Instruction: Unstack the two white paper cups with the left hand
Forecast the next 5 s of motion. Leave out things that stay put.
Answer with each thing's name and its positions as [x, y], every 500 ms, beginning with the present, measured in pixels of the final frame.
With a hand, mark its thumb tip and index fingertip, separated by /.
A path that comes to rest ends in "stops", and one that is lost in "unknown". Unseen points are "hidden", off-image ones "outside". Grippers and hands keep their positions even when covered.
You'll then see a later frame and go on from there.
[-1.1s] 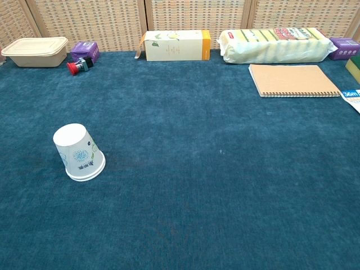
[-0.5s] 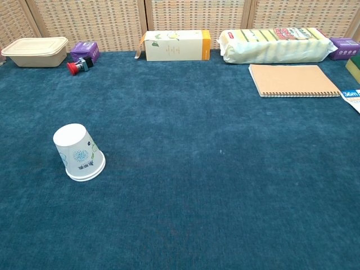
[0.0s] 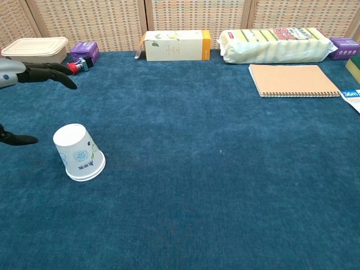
white floral paper cup: [79, 151] [79, 151] [78, 152] [75, 148] [71, 137] [65, 125] [43, 115] [31, 128] [47, 148] [49, 145] [46, 148]
white floral paper cup: [80, 154] [80, 154] [80, 155] [77, 151] [76, 143] [82, 146] [89, 154] stops
five-fingered robot hand: [37, 140]/[76, 88] [56, 148]/[87, 108] [61, 152]/[85, 122] [59, 149]/[78, 123] [53, 137]/[72, 110] [43, 124]/[64, 96] [21, 114]/[40, 85] [14, 128]/[29, 101] [40, 150]/[56, 126] [46, 149]/[62, 125] [36, 148]/[52, 115]

